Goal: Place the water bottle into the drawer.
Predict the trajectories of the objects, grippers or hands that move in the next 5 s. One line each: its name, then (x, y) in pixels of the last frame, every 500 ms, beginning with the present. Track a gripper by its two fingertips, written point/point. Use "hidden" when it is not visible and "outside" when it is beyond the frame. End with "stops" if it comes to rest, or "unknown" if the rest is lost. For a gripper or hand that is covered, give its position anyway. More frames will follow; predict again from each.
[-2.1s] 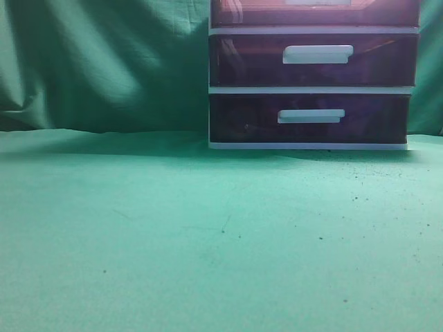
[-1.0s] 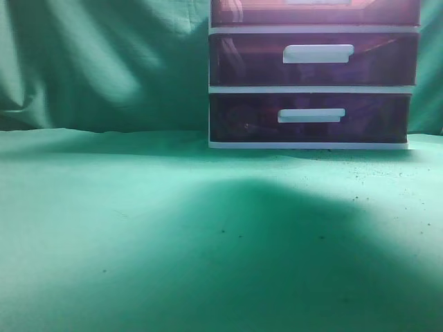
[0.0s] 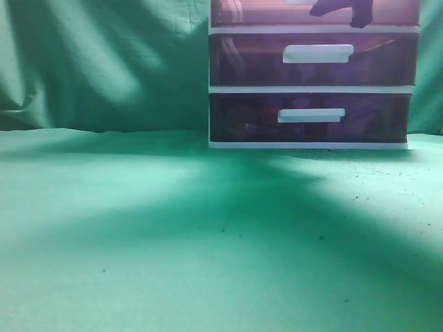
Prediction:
clear plastic water bottle: hidden hidden hidden hidden hidden hidden hidden (249, 8) (281, 7) (338, 6) (336, 7)
translucent purple drawer: (315, 10) (320, 9) (327, 7) stops
right gripper: (314, 13)/(358, 26) (324, 1)/(368, 15) (345, 0)/(391, 6) (372, 0)/(419, 3) stops

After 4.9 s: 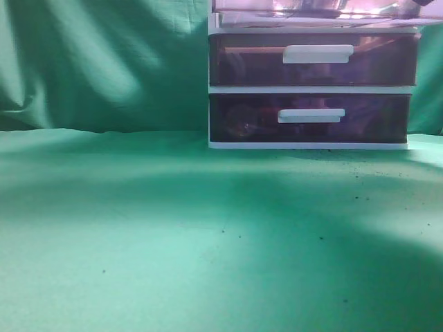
clear plastic water bottle: (339, 7) (322, 9) (310, 12) (305, 14) stops
translucent purple drawer: (331, 6) (325, 7) (318, 9) stops
right gripper: (374, 0)/(422, 4) (345, 0)/(391, 9) (318, 0)/(360, 17) (313, 1)/(353, 17) (307, 1)/(345, 0) outside outside outside outside outside outside

